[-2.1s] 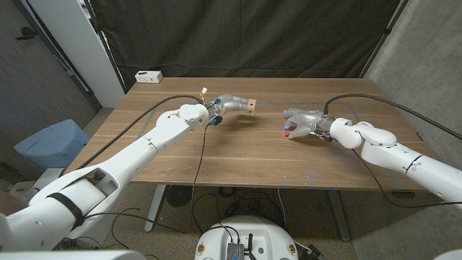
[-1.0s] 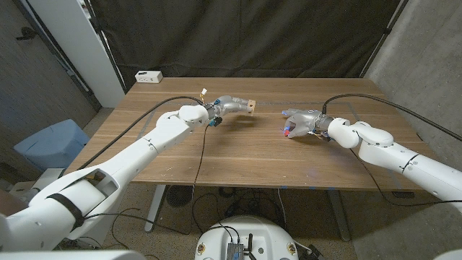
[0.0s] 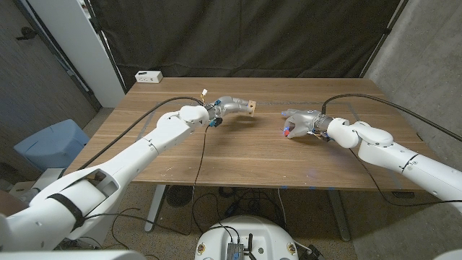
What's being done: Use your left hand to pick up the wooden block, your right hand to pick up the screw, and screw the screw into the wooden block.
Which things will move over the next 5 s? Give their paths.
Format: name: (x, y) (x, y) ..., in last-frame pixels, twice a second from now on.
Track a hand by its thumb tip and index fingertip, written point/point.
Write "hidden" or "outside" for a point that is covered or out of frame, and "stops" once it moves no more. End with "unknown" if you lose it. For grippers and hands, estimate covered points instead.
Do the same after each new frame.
red-headed screw: (287, 134) (287, 134) (287, 134) (287, 133) (287, 132) (288, 129) (289, 124) (290, 118) (291, 111) (292, 103) (292, 96)
right robot hand: (289, 136)/(286, 130) (289, 136)/(286, 130) (288, 136)/(286, 130) (288, 136)/(286, 130) (289, 136)/(287, 129) (289, 133)/(287, 126) (289, 128)/(289, 121) (291, 121)/(291, 114) (291, 114)/(293, 107) (291, 107)/(294, 100) (291, 100)/(295, 93)

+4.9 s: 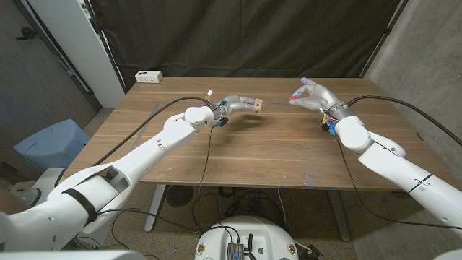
wooden block with holes: (258, 105) (261, 104) (263, 103) (265, 102) (268, 101) (271, 100) stops
red-headed screw: (292, 97) (292, 91) (292, 86) (291, 83) (289, 81) (285, 80) (282, 80) (279, 81) (278, 82) stops
left robot hand: (257, 109)/(256, 103) (261, 108)/(259, 102) (263, 107)/(262, 101) (265, 106)/(264, 100) (267, 105)/(266, 99) (270, 104)/(269, 98) stops
right robot hand: (291, 102)/(295, 95) (290, 95)/(295, 89) (289, 89)/(295, 84) (288, 85)/(294, 81) (286, 83)/(292, 79) (283, 82)/(288, 79) (279, 82)/(285, 79) (277, 83)/(282, 80) (274, 85)/(280, 81) stops

